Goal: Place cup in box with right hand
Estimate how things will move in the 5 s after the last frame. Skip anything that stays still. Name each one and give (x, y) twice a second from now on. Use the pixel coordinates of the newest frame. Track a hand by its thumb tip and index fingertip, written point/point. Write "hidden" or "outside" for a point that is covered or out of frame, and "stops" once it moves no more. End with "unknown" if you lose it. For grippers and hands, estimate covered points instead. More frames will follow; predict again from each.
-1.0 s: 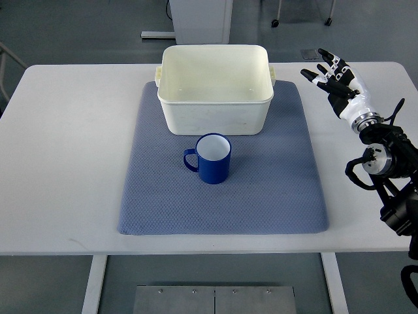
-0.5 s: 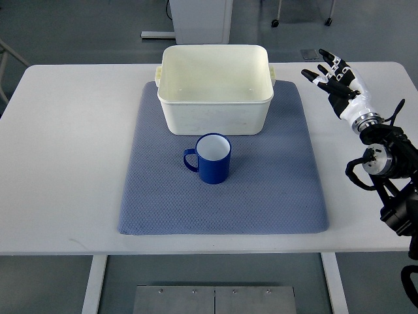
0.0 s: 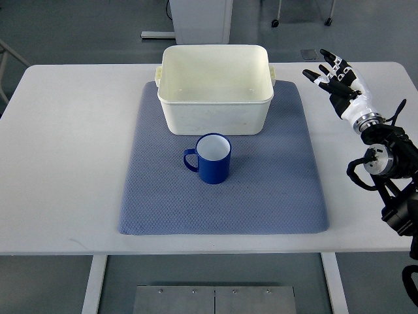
right robot hand: (319, 84)/(321, 50) (318, 83)/(319, 50) (318, 81)/(319, 45) (309, 88)/(301, 41) (256, 106)/(254, 53) (234, 147)/(224, 89) (227, 155)/(221, 101) (218, 164)/(217, 115) (213, 166)/(212, 122) (207, 168)/(208, 129) (206, 169)/(211, 136)

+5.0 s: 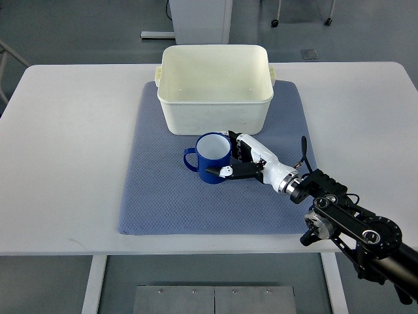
blue mug: (212, 158) (215, 149) (232, 110) (242, 72) (235, 51) (234, 62) (233, 62) (240, 94) (221, 93) (210, 92) (210, 92)
right robot hand: (206, 169)/(211, 136) (210, 158)/(215, 125) (226, 119)/(234, 82) (236, 82)/(245, 42) (226, 55)/(238, 25) (223, 64)/(236, 39) (223, 64)/(236, 38) (219, 74)/(232, 38) (246, 67)/(261, 36) (279, 61)/(296, 38) (301, 59)/(317, 42)

